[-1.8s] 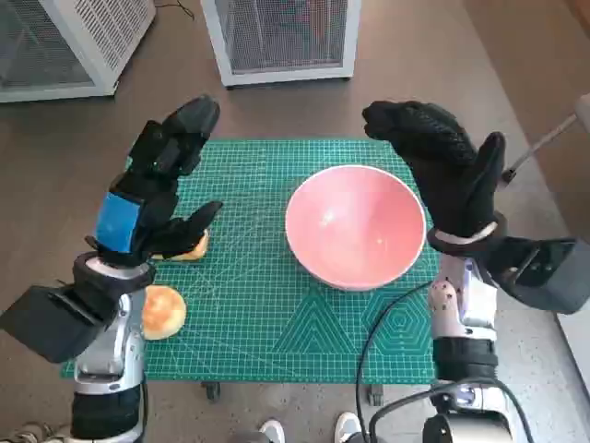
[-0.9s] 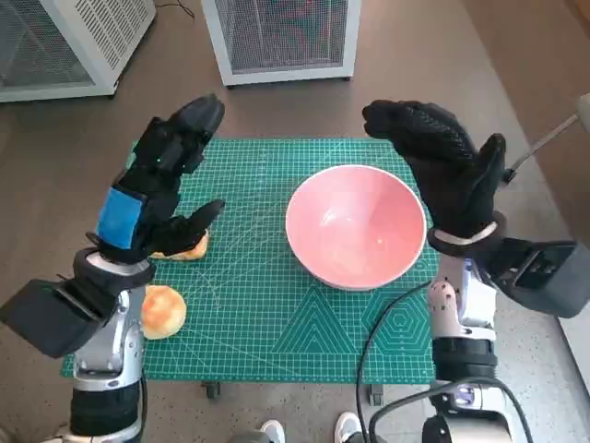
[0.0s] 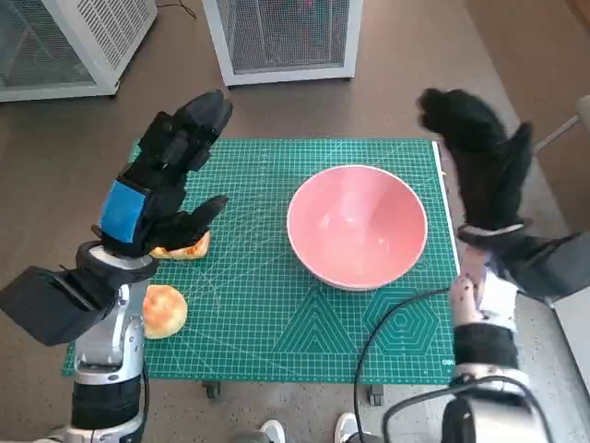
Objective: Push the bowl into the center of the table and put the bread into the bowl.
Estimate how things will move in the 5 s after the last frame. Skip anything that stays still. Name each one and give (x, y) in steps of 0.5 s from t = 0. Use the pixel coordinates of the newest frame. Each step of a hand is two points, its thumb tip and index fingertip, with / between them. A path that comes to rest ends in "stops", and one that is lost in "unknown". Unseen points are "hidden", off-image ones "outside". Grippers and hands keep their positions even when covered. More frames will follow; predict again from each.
pink bowl: (355, 227) (355, 227) (355, 227) (355, 227) (326, 234) (299, 240) (296, 240) stops
left robot hand: (226, 197)/(225, 97) (225, 197)/(224, 96) (227, 197)/(225, 96) (218, 203)/(215, 102) (207, 211)/(201, 113) (197, 219)/(188, 122) (192, 220)/(181, 123) (188, 221)/(174, 124) (178, 221)/(155, 121) (164, 252)/(146, 138) (152, 247)/(154, 162)
right robot hand: (526, 125)/(426, 95) (541, 134)/(475, 119) (490, 162)/(443, 158) (452, 171)/(412, 171) (423, 168)/(383, 168) (397, 161)/(357, 163) (407, 138)/(360, 136) (419, 115)/(365, 109) (459, 99)/(365, 79) (488, 101)/(361, 72) (486, 126)/(357, 100)

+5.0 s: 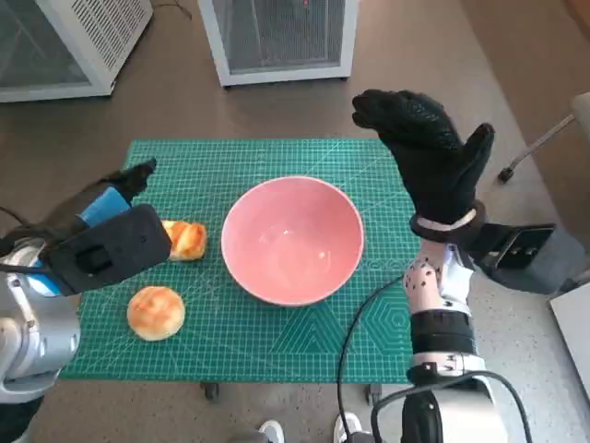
long bread roll: (171, 239) (171, 239) (171, 239) (171, 239) (171, 239) hidden hidden (178, 183) (198, 170) (228, 184) (265, 216)
left robot hand: (152, 247)/(154, 162) (153, 257)/(159, 175) (158, 261)/(169, 187) (164, 263)/(179, 198) (171, 263)/(185, 203) (174, 256)/(186, 208) (176, 247)/(189, 206) (179, 200)/(195, 159) (190, 192)/(220, 141) (215, 205)/(256, 156) (249, 232)/(298, 193)
right robot hand: (486, 126)/(357, 100) (487, 131)/(357, 106) (495, 141)/(360, 113) (504, 151)/(364, 120) (504, 157)/(365, 123) (505, 158)/(364, 123) (506, 159)/(364, 124) (505, 157)/(363, 124) (505, 156)/(363, 124) (506, 159)/(364, 127) (508, 163)/(367, 131)

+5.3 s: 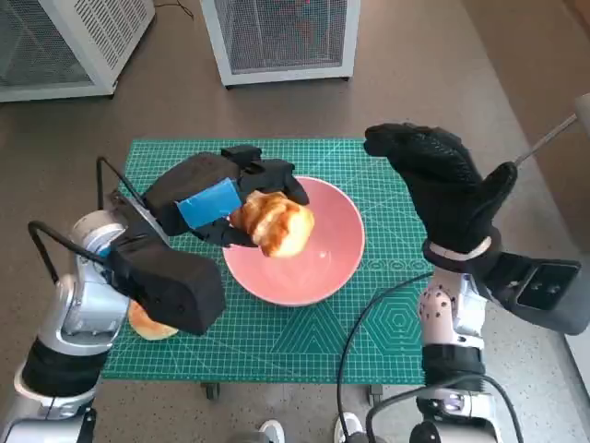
long bread roll: (271, 221) (305, 250) (308, 232) (291, 247) (295, 247) (313, 236) stops
left robot hand: (257, 244)/(307, 201) (255, 238)/(313, 166) (257, 242)/(313, 158) (191, 266)/(232, 169) (154, 298)/(185, 194) (136, 336)/(160, 227) (152, 350)/(178, 252) (154, 344)/(181, 261) (157, 337)/(179, 262) (161, 327)/(179, 264) (164, 319)/(184, 276)
right robot hand: (511, 165)/(369, 133) (512, 164)/(370, 131) (512, 164)/(370, 131) (510, 171)/(369, 138) (509, 173)/(368, 140) (509, 172)/(368, 140) (510, 172)/(369, 140) (514, 171)/(373, 140) stops

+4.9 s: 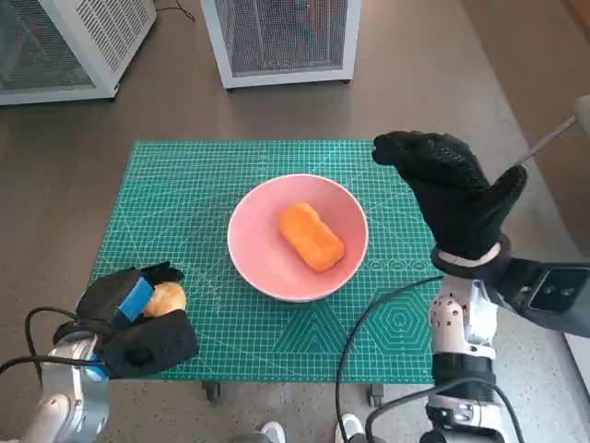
long bread roll: (312, 236) (312, 236) (312, 236) (312, 236) (312, 236) (312, 236) (312, 236) (312, 236) (308, 239) (300, 245) (299, 246)
round bread bun: (160, 305) (165, 298) (170, 276) (188, 229) (232, 198) (292, 178) (295, 194) (298, 211) (293, 230) (277, 254) (279, 262)
left robot hand: (164, 320)/(183, 276) (165, 315)/(187, 275) (172, 297)/(193, 255) (187, 252)/(212, 207) (226, 221)/(258, 178) (281, 198)/(320, 163) (285, 214)/(326, 172) (289, 229)/(332, 180) (288, 228)/(322, 154) (278, 202)/(290, 76) (241, 179)/(218, 31)
right robot hand: (521, 169)/(377, 141) (522, 169)/(377, 142) (522, 168)/(377, 142) (520, 167)/(377, 141) (523, 171)/(379, 143) (527, 176)/(382, 147) (529, 179)/(385, 147) (532, 181)/(387, 148) (536, 172)/(392, 137) (543, 145)/(400, 108) (559, 112)/(409, 69)

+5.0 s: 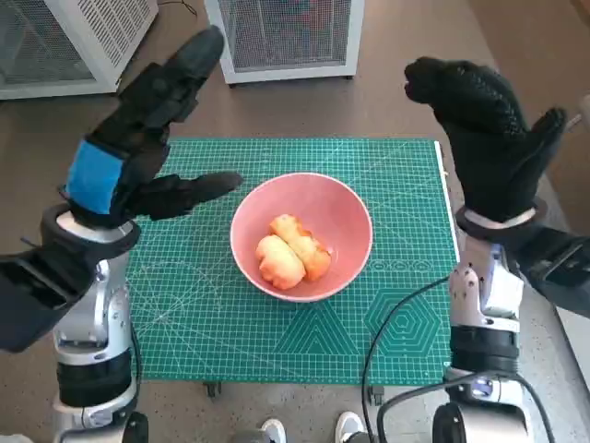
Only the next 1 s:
left robot hand: (241, 179)/(218, 31) (227, 184)/(205, 31) (221, 177)/(203, 33)
right robot hand: (559, 112)/(409, 69) (555, 95)/(402, 60) (555, 82)/(398, 50)

